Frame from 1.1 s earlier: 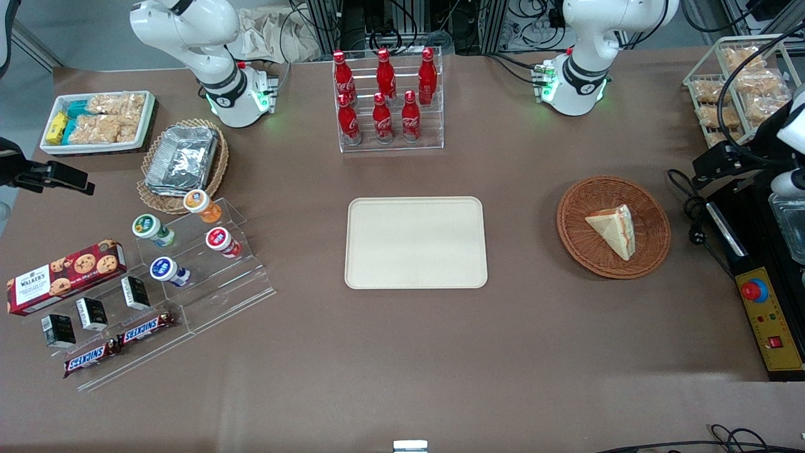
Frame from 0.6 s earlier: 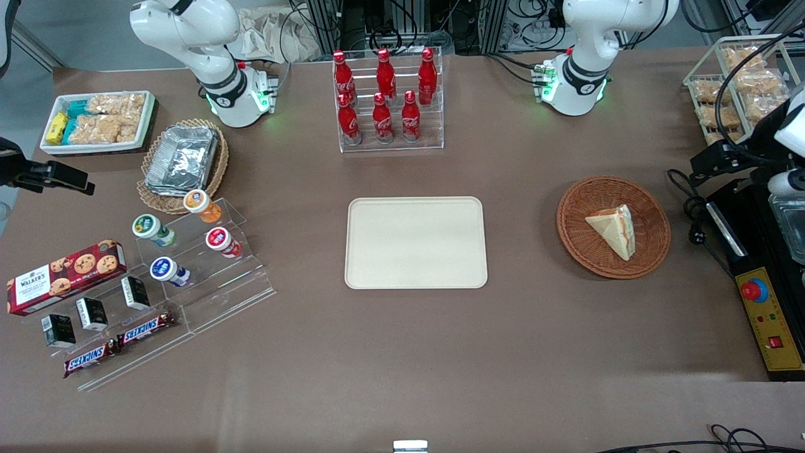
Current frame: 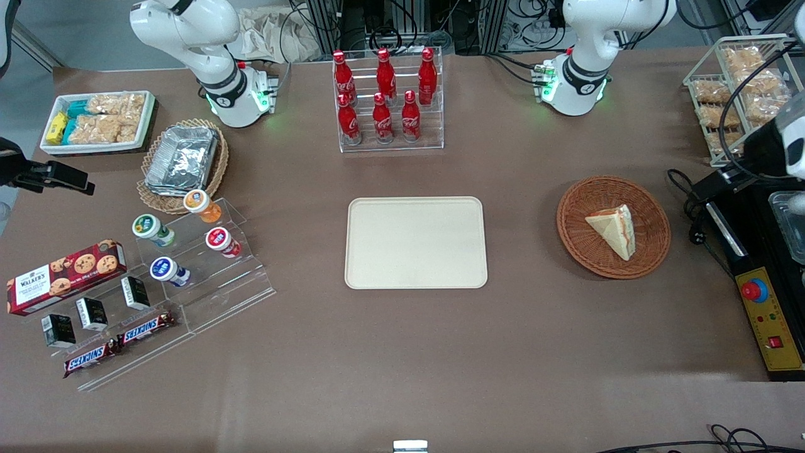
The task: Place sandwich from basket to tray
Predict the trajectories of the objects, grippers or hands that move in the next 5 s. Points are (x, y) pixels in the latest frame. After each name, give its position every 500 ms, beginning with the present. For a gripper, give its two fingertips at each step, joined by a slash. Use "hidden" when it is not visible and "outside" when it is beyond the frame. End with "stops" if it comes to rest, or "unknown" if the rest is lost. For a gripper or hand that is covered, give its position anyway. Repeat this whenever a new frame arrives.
triangular sandwich: (614, 230) (614, 230) (614, 230) (614, 230) (619, 227) (625, 223) (662, 205) (660, 192) (554, 201) (511, 216) (487, 234)
gripper: (693, 199)/(733, 180) (647, 205)/(674, 183) (618, 221)/(640, 199) (611, 227)/(631, 205) (611, 224)/(621, 213) (618, 218)/(624, 213) (667, 196)/(674, 191) (668, 171)/(678, 167) (550, 169)/(560, 166) (471, 207)/(480, 205) (464, 224)/(472, 223)

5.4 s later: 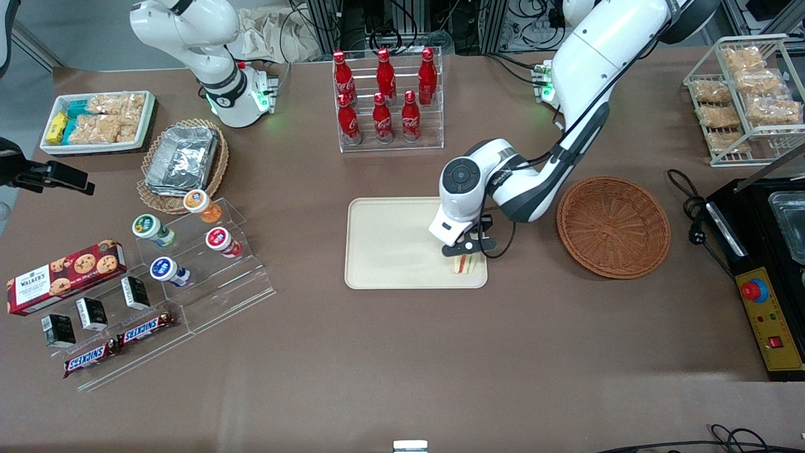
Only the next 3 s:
gripper: (462, 236)/(469, 235) (455, 239)/(475, 235) (449, 245)/(482, 238) (456, 243)/(495, 228) (531, 217)/(573, 193) (661, 180)/(715, 166) (716, 156)/(774, 154)

